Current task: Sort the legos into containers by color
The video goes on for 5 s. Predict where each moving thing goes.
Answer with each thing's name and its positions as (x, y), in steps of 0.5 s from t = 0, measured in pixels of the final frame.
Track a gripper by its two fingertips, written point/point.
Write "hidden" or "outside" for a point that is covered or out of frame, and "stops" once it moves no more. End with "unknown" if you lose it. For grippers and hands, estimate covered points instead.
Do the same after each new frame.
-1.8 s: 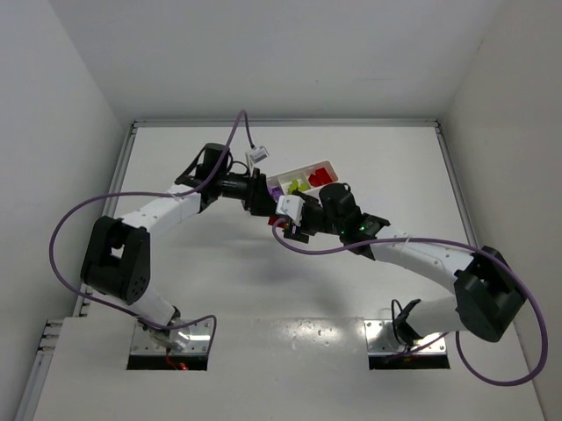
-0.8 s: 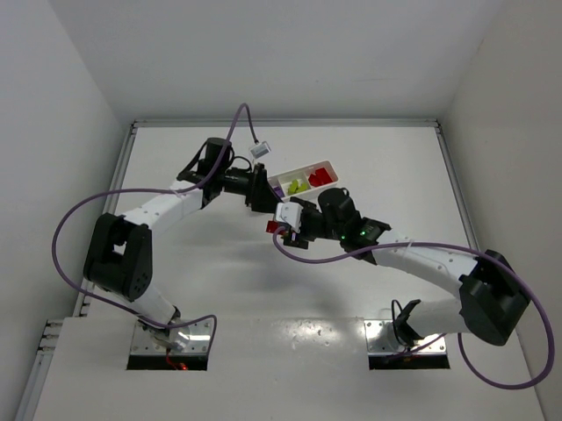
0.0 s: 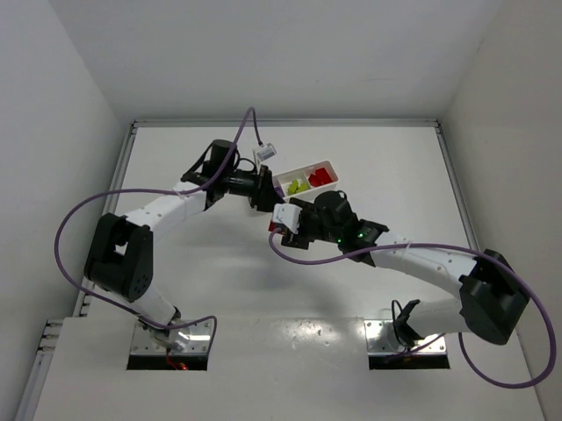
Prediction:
red lego: (274, 225) hidden hidden hidden hidden hidden (316, 209) (311, 201) (309, 202) (305, 203) (303, 203)
small lime green lego: hidden hidden hidden hidden hidden (284, 192) (291, 180) (294, 184) stops
robot's left gripper: (287, 207)/(289, 210) (284, 204)/(289, 211) (282, 204)/(290, 213) (285, 205)/(291, 212) (288, 207)/(291, 210) (276, 187)/(281, 190) (285, 176)/(291, 179) (289, 177)/(299, 182) (289, 187)/(298, 192) (294, 196)/(294, 205) (301, 199)/(299, 210)
robot's right gripper: (283, 234)/(287, 211) (290, 231)/(297, 209) (292, 226)/(299, 204) (288, 230)/(295, 208) (290, 228)/(297, 207) (323, 229)/(335, 211) (317, 213)/(333, 202) (313, 212)/(328, 203) (311, 209)/(324, 199) (307, 218)/(311, 210) (305, 216)/(307, 208)

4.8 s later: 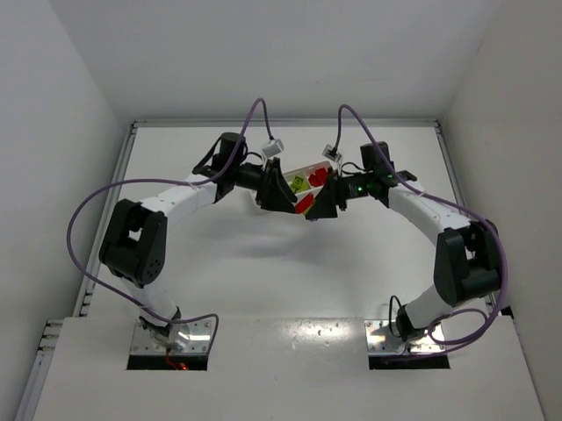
red lego: (304, 203) (303, 204) (309, 191) (321, 172) (330, 174) (330, 174) (330, 174) hidden hidden hidden (330, 174)
long lime green lego: (309, 209) (307, 210) (320, 223) (338, 230) (343, 221) hidden hidden (308, 182) (308, 189) (296, 201) (292, 205)
rounded purple lego: (314, 217) (313, 218) (326, 231) (343, 238) (347, 221) (342, 206) (338, 191) (322, 189) (314, 196) (303, 207) (299, 213)
robot's left gripper: (298, 200)/(297, 210) (307, 204)/(305, 211) (310, 205)/(309, 210) (325, 162)/(329, 167) (320, 176)/(326, 180) (318, 172)/(334, 182) (297, 151)/(312, 159) (296, 185)/(303, 199) (288, 179)/(290, 203) (289, 178)/(289, 204) (292, 189)/(288, 213)
robot's right gripper: (305, 215)/(308, 208) (304, 217)/(306, 209) (314, 229)/(316, 219) (337, 239)/(343, 232) (341, 220)/(350, 215) (339, 212)/(346, 209) (330, 185)/(334, 191) (308, 181)/(307, 186) (309, 191)/(307, 197) (295, 204)/(293, 208) (289, 210)/(286, 215)

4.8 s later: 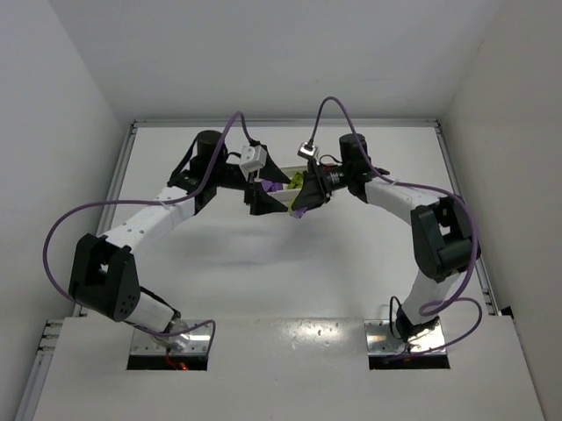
long lime green lego: (292, 204) (292, 206) (291, 208) (287, 212) (286, 208) (288, 194) (283, 191) (276, 189) (267, 185) (237, 177) (220, 176)
rounded purple lego: (299, 211) (299, 214) (298, 216) (294, 216) (293, 209) (297, 194) (303, 190) (310, 187) (313, 183) (286, 179) (273, 178)
robot's left gripper: (290, 182)/(288, 208) (295, 198)/(290, 215) (296, 203)/(292, 216) (293, 208)/(290, 219) (284, 194)/(285, 200) (289, 186)/(289, 191) (292, 186)/(292, 191) (291, 186)/(292, 190) (267, 181)/(270, 184) (226, 165)/(233, 167) (214, 172)/(221, 173)
robot's right gripper: (291, 208)/(289, 212) (287, 210)/(285, 214) (290, 212)/(288, 218) (298, 202)/(294, 209) (306, 216)/(310, 205) (303, 225)/(304, 209) (295, 205)/(297, 190) (294, 198)/(294, 193) (310, 189)/(311, 185) (278, 183)/(282, 180) (260, 173)/(265, 170)

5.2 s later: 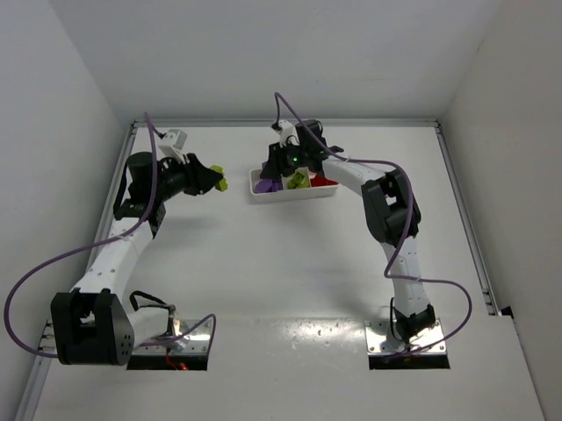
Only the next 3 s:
long lime green lego: (219, 178) (232, 180) (257, 181) (279, 177) (294, 175) stops
robot's left gripper: (213, 173)/(221, 174) (222, 174)/(230, 175) (270, 175)/(277, 177) (283, 163)/(289, 164) (291, 168)/(298, 170) (285, 165)/(300, 170) (236, 135)/(260, 140)
robot's right gripper: (262, 176)/(267, 173) (262, 176)/(274, 170) (339, 134)/(358, 131) (350, 152)/(369, 151) (353, 152)/(372, 151) (350, 154)/(373, 153) (352, 163)/(376, 161)

